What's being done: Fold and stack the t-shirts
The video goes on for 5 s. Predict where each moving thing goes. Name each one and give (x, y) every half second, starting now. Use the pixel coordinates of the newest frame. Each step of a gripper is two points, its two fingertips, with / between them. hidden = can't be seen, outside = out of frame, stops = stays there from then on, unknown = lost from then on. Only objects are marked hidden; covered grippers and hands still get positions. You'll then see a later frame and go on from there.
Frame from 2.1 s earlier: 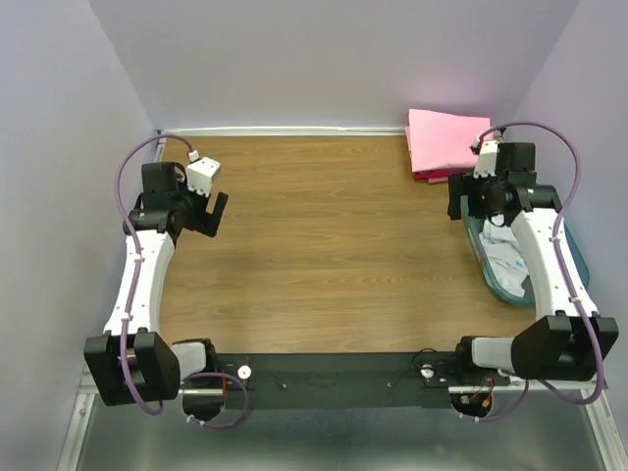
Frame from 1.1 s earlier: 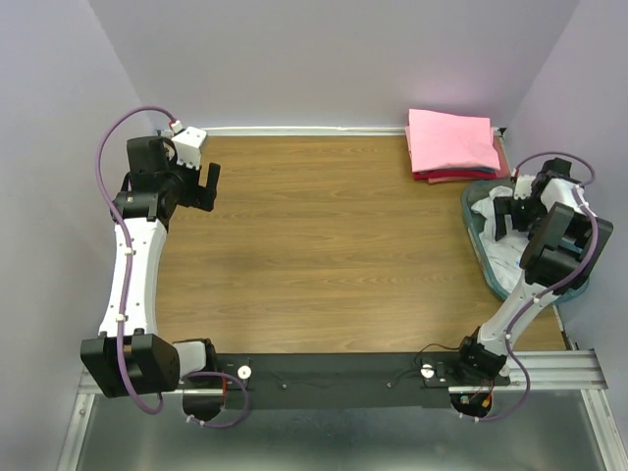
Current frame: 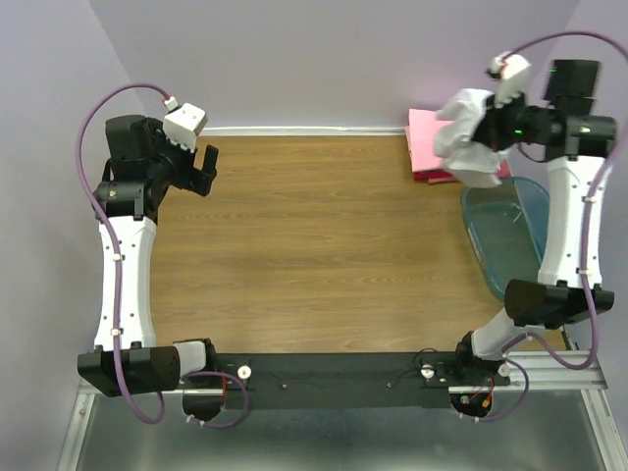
white t-shirt: (471, 137) (329, 230) (325, 234) (323, 233) (314, 244) (304, 264) (296, 275) (297, 271) (297, 267) stops
robot's left gripper: (180, 154)/(214, 171) (193, 168)/(223, 191) (270, 231)/(279, 256) (273, 232)/(280, 246) (282, 197)/(282, 197) (229, 156)/(245, 173) (230, 199)/(243, 216) (250, 246)/(258, 265) (264, 247)/(264, 247) (267, 223)/(273, 236) (258, 256)/(265, 270)
robot's right gripper: (474, 134)/(474, 134) (363, 226)/(378, 207) (375, 234)/(393, 224) (365, 220)/(373, 217) (385, 182)/(385, 182) (301, 207)/(301, 207) (322, 204)/(334, 193) (326, 212)/(340, 204) (354, 203)/(354, 203) (345, 187)/(358, 182) (320, 199)/(334, 192)

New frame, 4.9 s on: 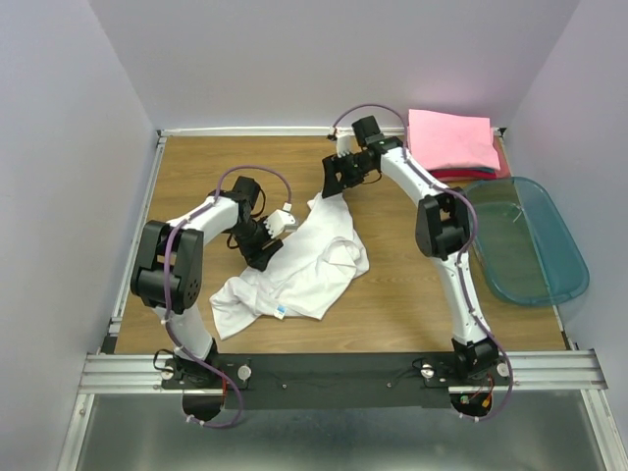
white t-shirt: (297, 267) (294, 255) (316, 209) (326, 263) (328, 264) (325, 263) (317, 216) (316, 236) (316, 246) stops
robot's left gripper: (258, 256)/(265, 270) (258, 242)/(258, 242) (261, 231)/(261, 231) (251, 226)/(255, 240) (281, 243)/(285, 261) (278, 263)/(278, 263) (255, 182)/(255, 182) (225, 247)/(225, 265) (237, 235)/(240, 247) (245, 244)/(249, 252) (246, 244)/(251, 254)
robot's right gripper: (323, 197)/(337, 190) (335, 191)/(335, 191) (380, 190)/(380, 190) (397, 255)/(401, 252) (403, 255)/(413, 248) (401, 263)/(407, 258) (397, 213)/(397, 213) (411, 269)/(419, 256) (395, 241)/(402, 235) (397, 249)/(403, 243) (398, 252)/(401, 249)

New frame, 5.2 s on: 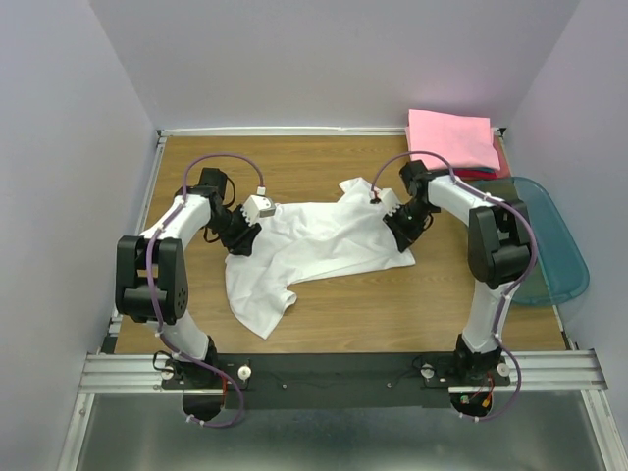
white t-shirt: (316, 247) (316, 247) (316, 247) (316, 247) (316, 247) (316, 247) (316, 247) (316, 247) (316, 242) (316, 230) (314, 226)
robot's left gripper: (246, 244)/(251, 254) (248, 246)/(252, 253) (248, 245)/(252, 253) (248, 245)/(252, 252) (248, 244)/(253, 252) (248, 246)/(253, 254) (248, 246)/(253, 254) (248, 248)/(253, 256) (246, 248)/(249, 252) (251, 219)/(251, 219) (232, 233)/(237, 245)
robot's right gripper: (400, 250)/(400, 250) (404, 248)/(404, 248) (402, 258)/(405, 255) (405, 249)/(405, 249) (399, 255)/(405, 251) (397, 253)/(406, 248) (400, 248)/(404, 246) (404, 249)/(404, 249) (409, 240)/(409, 240) (413, 241)/(413, 241) (408, 245)/(408, 245)

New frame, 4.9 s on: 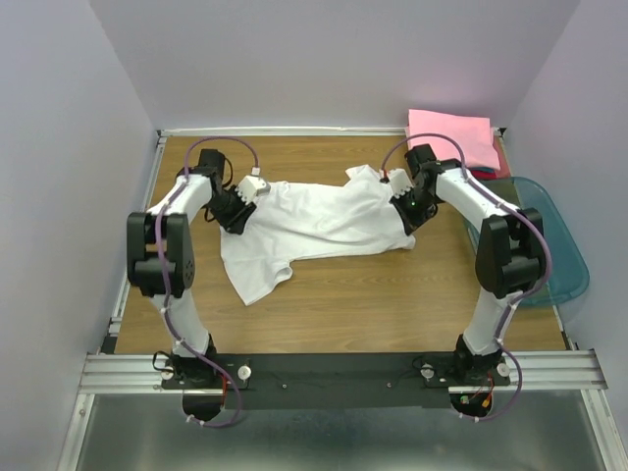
robot's left gripper: (237, 225)/(243, 233) (242, 290)/(241, 303) (247, 294)/(246, 306) (243, 298)/(243, 298) (241, 295)/(241, 295) (239, 290)/(239, 290) (231, 274)/(232, 288) (224, 283)/(220, 303) (238, 292)/(230, 311) (237, 292)/(230, 308) (236, 293)/(234, 297)
robot's right gripper: (407, 233)/(407, 233) (411, 260)/(411, 260) (411, 267)/(416, 263) (410, 257)/(415, 251) (408, 273)/(412, 265) (409, 270)/(409, 268) stops

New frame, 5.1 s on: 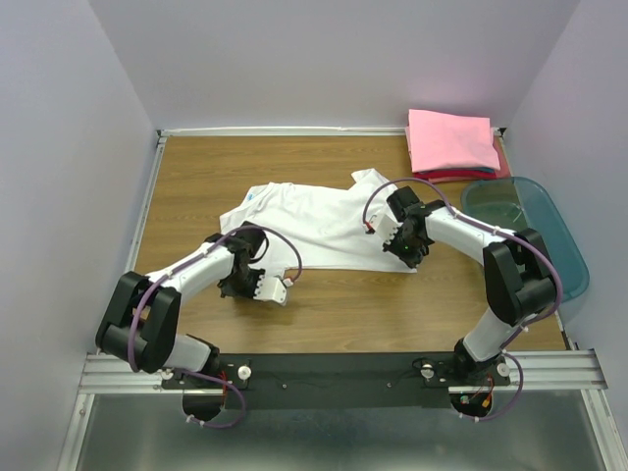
white t-shirt: (318, 230) (315, 221) (314, 224) (314, 225) (314, 225) (308, 209) (298, 177) (294, 157) (308, 210) (319, 263) (316, 276)
robot's left gripper: (236, 294)/(236, 294) (209, 198)/(209, 198) (214, 225)/(214, 225) (214, 230)/(214, 230) (215, 233)/(215, 233) (211, 215)/(211, 215) (195, 136)/(195, 136) (152, 116)/(152, 116) (77, 131)/(77, 131) (186, 196)/(186, 196) (212, 208)/(212, 208)
robot's right gripper: (410, 266)/(410, 266) (413, 220)/(413, 220) (388, 247)/(391, 242) (353, 288)/(356, 279) (358, 291)/(362, 283) (375, 272)/(375, 272) (393, 147)/(393, 147) (445, 93)/(445, 93) (536, 53)/(536, 53) (417, 157)/(417, 157) (395, 181)/(395, 181)

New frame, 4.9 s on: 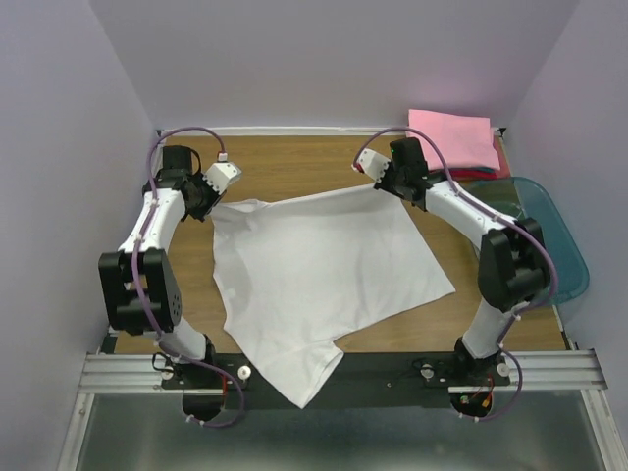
white t-shirt: (316, 278) (318, 273) (321, 273) (323, 276) (324, 283) (326, 287) (326, 287) (326, 287) (326, 287) (324, 284) (321, 279)
robot's left gripper: (209, 211)/(209, 211) (232, 187)/(232, 187) (239, 188)/(239, 188) (246, 212)/(246, 212) (256, 248)/(256, 248) (253, 267)/(253, 267) (256, 273)/(256, 273) (257, 276)/(257, 276) (256, 271)/(263, 287) (259, 266)/(259, 267) (242, 238)/(242, 238)
robot's right gripper: (397, 181)/(397, 181) (389, 174)/(389, 174) (397, 174)/(397, 174) (403, 172)/(403, 172) (411, 185)/(411, 185) (415, 205)/(415, 205) (415, 209)/(415, 209) (417, 213)/(417, 213) (418, 225)/(422, 210) (407, 214)/(410, 209) (399, 207)/(403, 203)

